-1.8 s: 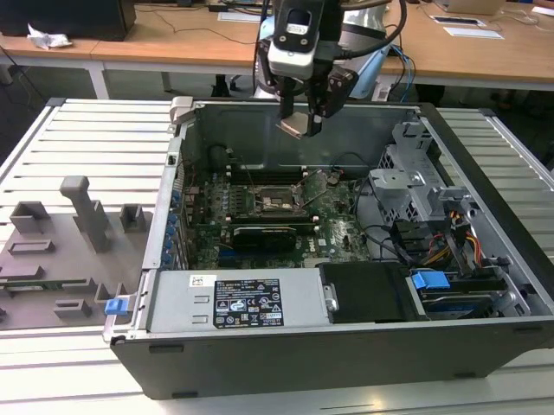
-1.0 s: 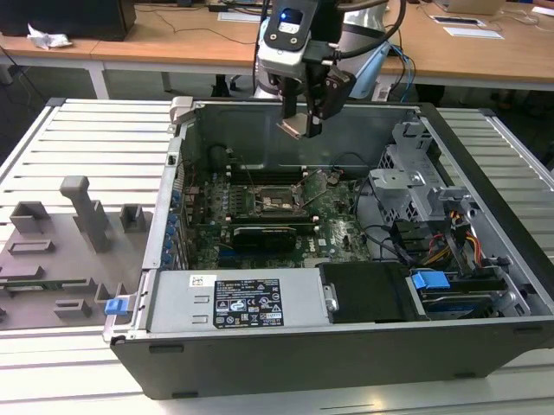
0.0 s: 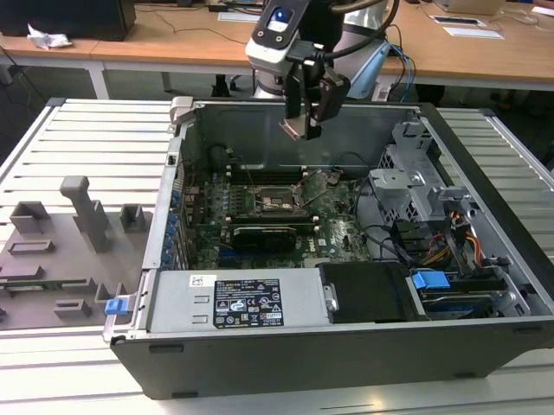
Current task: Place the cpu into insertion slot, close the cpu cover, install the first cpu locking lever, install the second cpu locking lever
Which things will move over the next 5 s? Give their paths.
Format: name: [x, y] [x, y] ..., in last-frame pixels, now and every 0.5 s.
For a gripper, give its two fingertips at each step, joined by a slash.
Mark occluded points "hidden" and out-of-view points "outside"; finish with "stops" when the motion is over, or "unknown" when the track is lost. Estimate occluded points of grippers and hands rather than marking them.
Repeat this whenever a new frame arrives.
silver square CPU: [299, 126] [299, 127] [299, 129] [299, 133] [299, 136] [298, 140] [297, 145] [295, 152] [293, 159] [291, 166] [290, 169]
gripper: [311, 139]/[294, 122] [310, 140]/[296, 122] [309, 141]/[298, 123] [308, 143]/[301, 125] [304, 147]/[299, 128] [302, 152]/[297, 133] [300, 159]/[296, 140] [299, 163]/[295, 144] [297, 171]/[292, 152] [295, 179]/[291, 160] [294, 183]/[290, 164]

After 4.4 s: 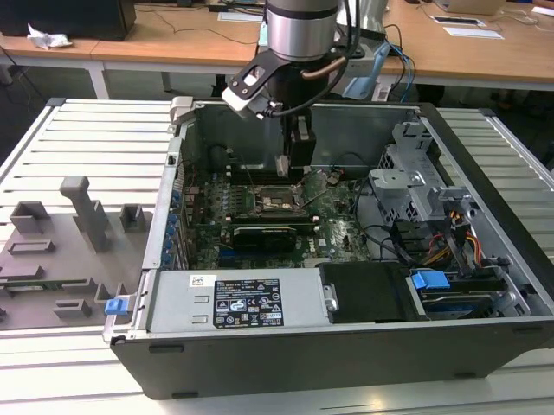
silver square CPU: [292, 165] [290, 168] [289, 172] [287, 175] [286, 178] [284, 180] [282, 182] [281, 184] [279, 187] stops
gripper: [295, 178]/[291, 159] [295, 182]/[291, 163] [294, 187]/[290, 168] [292, 188]/[288, 169] [290, 191]/[286, 172] [287, 194]/[284, 175] [285, 195]/[282, 176] [283, 197]/[281, 178] [282, 199]/[279, 180] stops

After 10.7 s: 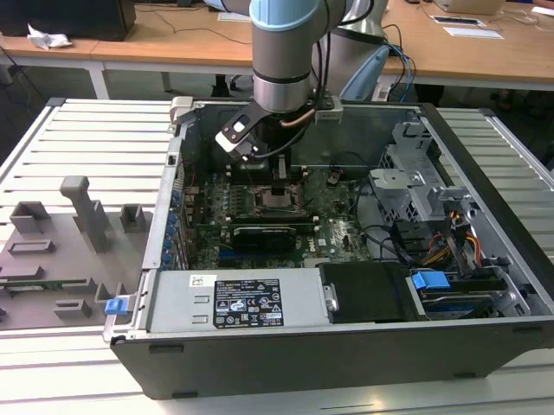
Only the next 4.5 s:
gripper: [278, 195]/[278, 194] [279, 193]/[279, 193] [279, 191]/[279, 190] [279, 186]/[279, 186] [280, 175]/[280, 174] [285, 176]/[285, 176] [295, 175]/[295, 174] [303, 175]/[303, 174] [310, 174]/[310, 174] [318, 173]/[318, 173]

